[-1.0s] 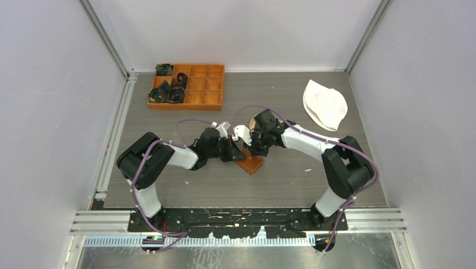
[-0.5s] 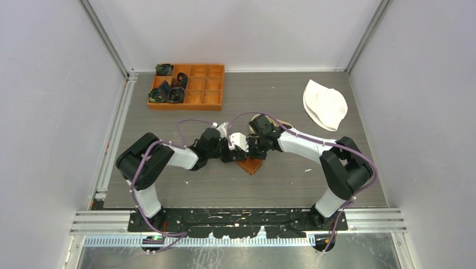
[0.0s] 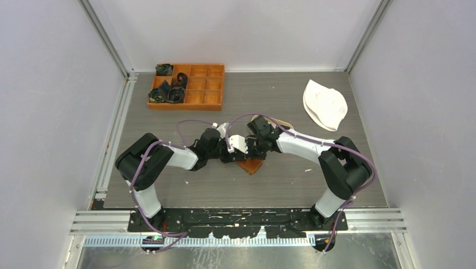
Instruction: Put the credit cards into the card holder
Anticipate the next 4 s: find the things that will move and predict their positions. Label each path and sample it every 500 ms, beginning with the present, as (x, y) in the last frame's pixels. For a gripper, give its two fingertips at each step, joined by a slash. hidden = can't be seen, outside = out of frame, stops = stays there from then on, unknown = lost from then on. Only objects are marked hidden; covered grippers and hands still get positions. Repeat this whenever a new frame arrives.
robot's left gripper: (245, 159)/(246, 158) (245, 159)/(246, 159) (245, 159)/(245, 159) (243, 159)/(244, 159) (242, 159)/(242, 159) (242, 160)/(242, 159) (229, 155)/(231, 155) (202, 141)/(216, 145) (192, 137)/(206, 146)
robot's right gripper: (251, 157)/(251, 157) (250, 158)/(250, 158) (249, 160)/(249, 160) (249, 161)/(249, 161) (250, 162)/(250, 162) (251, 163)/(250, 163) (249, 167)/(247, 152) (270, 134)/(284, 116) (273, 102)/(296, 95)

